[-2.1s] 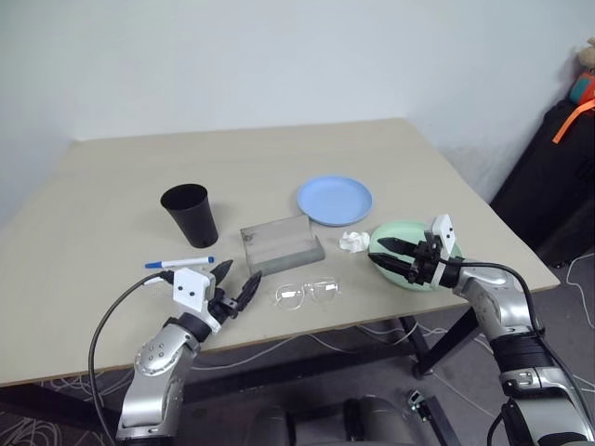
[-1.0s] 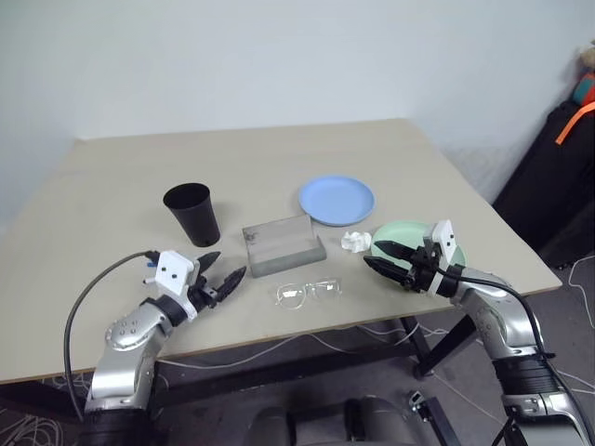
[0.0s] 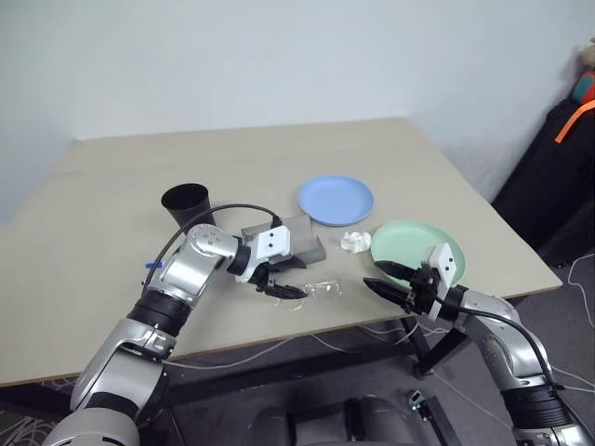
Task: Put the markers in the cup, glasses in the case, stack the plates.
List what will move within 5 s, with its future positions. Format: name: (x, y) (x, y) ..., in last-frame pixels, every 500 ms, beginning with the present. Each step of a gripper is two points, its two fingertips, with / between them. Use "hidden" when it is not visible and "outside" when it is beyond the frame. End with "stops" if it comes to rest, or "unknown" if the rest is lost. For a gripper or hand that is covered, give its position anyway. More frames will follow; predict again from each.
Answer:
left gripper: (306, 266)/(308, 295) (308, 273)/(308, 294) (310, 279)/(310, 290) (312, 283)/(311, 286) (311, 280)/(310, 284) (310, 280)/(309, 283) (311, 275)/(308, 291) (315, 238)/(318, 269) (316, 226)/(326, 256) (319, 234)/(332, 264) (326, 238)/(339, 269)
right gripper: (375, 263)/(363, 279) (373, 270)/(361, 287) (372, 273)/(360, 289) (371, 274)/(359, 291) (370, 271)/(358, 288) (369, 270)/(358, 287) (368, 269)/(357, 285) (378, 258)/(366, 274) (393, 248)/(375, 271) (400, 251)/(385, 271) (404, 259)/(398, 267)

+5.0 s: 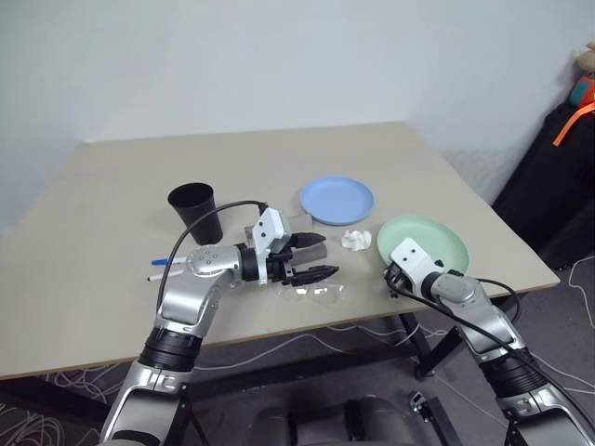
green plate: (423, 249) (428, 223) (382, 173) (348, 184) (338, 198) stops
left gripper: (326, 238)/(339, 269) (327, 237)/(340, 268) (313, 237)/(328, 265) (311, 242)/(329, 270) (308, 241)/(325, 269) (301, 239)/(318, 266) stops
right gripper: (404, 259)/(398, 267) (413, 236)/(409, 242) (370, 194)/(367, 200) (343, 190)/(337, 205) (353, 190)/(341, 219) (368, 220)/(351, 243) (365, 234)/(348, 248) (359, 233)/(357, 236) (356, 232)/(353, 236) (354, 232)/(351, 236) (357, 229)/(353, 232)

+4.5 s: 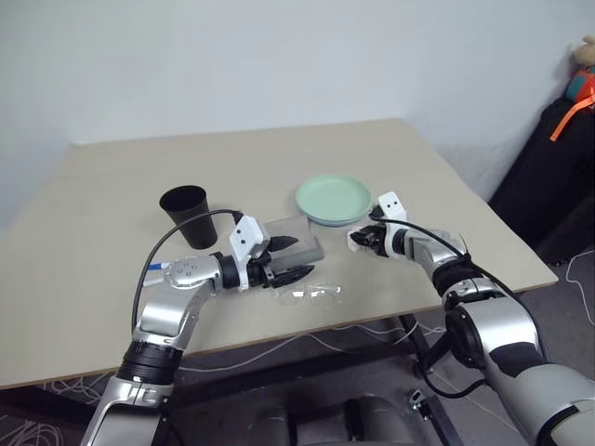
clear glasses: (308, 294) (308, 294) (308, 294) (308, 294) (308, 294) (308, 294) (308, 294) (307, 293) (307, 292) (305, 281) (302, 258)
crumpled white tissue: (357, 239) (357, 235) (357, 231) (341, 190) stops
left gripper: (298, 240)/(314, 267) (297, 240)/(313, 267) (296, 241)/(312, 268) (297, 242)/(313, 269) (295, 245)/(309, 272) (293, 251)/(295, 283) (307, 273)/(300, 303) (311, 280)/(305, 303) (311, 281)/(308, 295) (309, 272)/(308, 281) (304, 248)/(303, 255)
right gripper: (354, 232)/(351, 236) (357, 229)/(353, 232) (359, 225)/(356, 228) (345, 184)/(341, 187) (341, 195)/(336, 201) (356, 234)/(346, 253) (355, 250)/(347, 270) (355, 252)/(346, 271) (355, 255)/(345, 273) (356, 253)/(345, 271) (361, 245)/(349, 263)

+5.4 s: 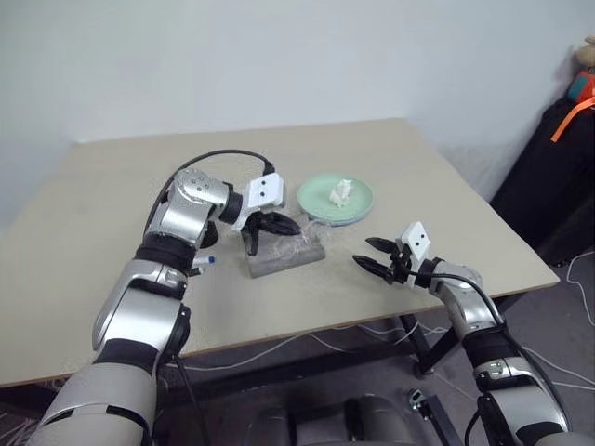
clear glasses: (299, 240) (290, 239) (286, 245) (286, 249) (286, 251) (286, 254) (286, 255) (287, 255) (289, 256) hidden hidden
gray glasses case: (283, 246) (283, 246) (283, 246) (283, 247) (283, 248) (283, 249) (283, 249) (284, 250) (286, 256) (286, 261) (282, 262)
left gripper: (300, 230)/(299, 233) (292, 230)/(291, 233) (286, 236)/(285, 240) (284, 237)/(283, 248) (282, 236)/(281, 257) (289, 215)/(290, 235) (275, 215)/(275, 223) (269, 225)/(269, 229) (273, 237)/(273, 241) (276, 255)/(276, 258) (254, 255)/(254, 259)
right gripper: (365, 240)/(352, 256) (363, 241)/(351, 257) (363, 243)/(351, 260) (361, 246)/(348, 263) (360, 247)/(347, 264) (358, 248)/(345, 265) (356, 249)/(344, 266) (355, 249)/(342, 266) (353, 250)/(340, 268) stops

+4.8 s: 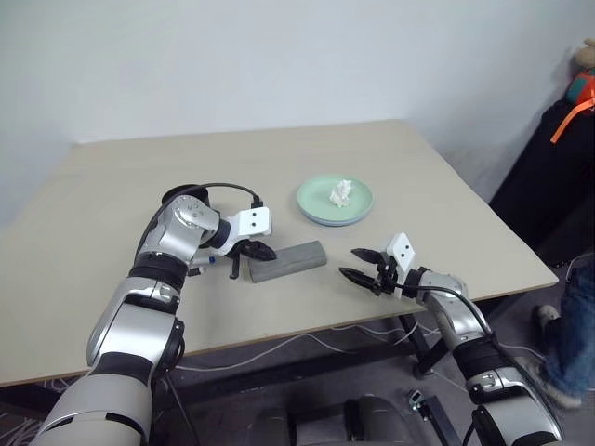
green plate: (334, 198) (322, 198) (332, 198) stops
black-capped marker: (174, 276) (159, 283) (171, 277) (173, 276) (173, 276) (173, 280) (174, 290) (206, 266) (191, 201) (181, 162) hidden
blue-capped marker: (179, 262) (165, 269) (177, 263) stops
left gripper: (276, 255)/(276, 258) (221, 256)/(220, 261) (212, 265)/(211, 277) (185, 267)/(182, 293) (182, 268)/(181, 296) (185, 271)/(184, 299) (187, 284)/(186, 296) (220, 257)/(218, 263) (198, 190)/(200, 194) (182, 148)/(186, 151) (180, 157)/(199, 165)
right gripper: (351, 251)/(338, 269) (348, 254)/(337, 272) (343, 254)/(333, 273) (342, 254)/(332, 274) (341, 255)/(331, 274) (343, 255)/(332, 273) (342, 255)/(331, 273) (343, 256)/(332, 274) (341, 257)/(330, 276) stops

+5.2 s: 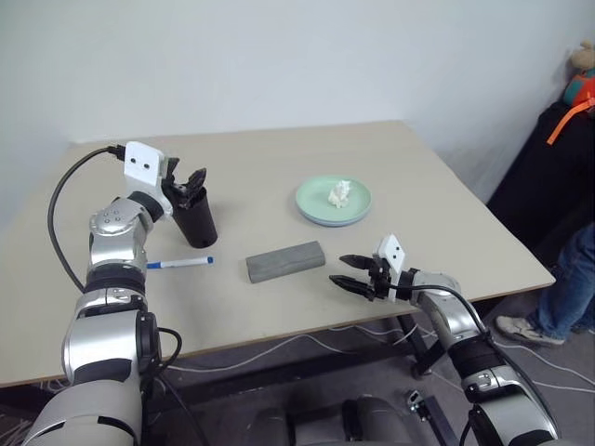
blue-capped marker: (179, 262) (179, 262) (179, 262) (179, 262) (178, 265) (174, 277) (172, 288) (227, 258) (195, 134) (183, 161) hidden
left gripper: (178, 158)/(205, 169) (205, 190)/(217, 216) (192, 233)/(197, 267) (202, 244)/(202, 276) (196, 259)/(204, 287) (193, 269)/(197, 297) (180, 283)/(181, 290) (232, 252)/(231, 257) (197, 130)/(202, 133) (183, 156)/(189, 158) (176, 162)/(202, 171)

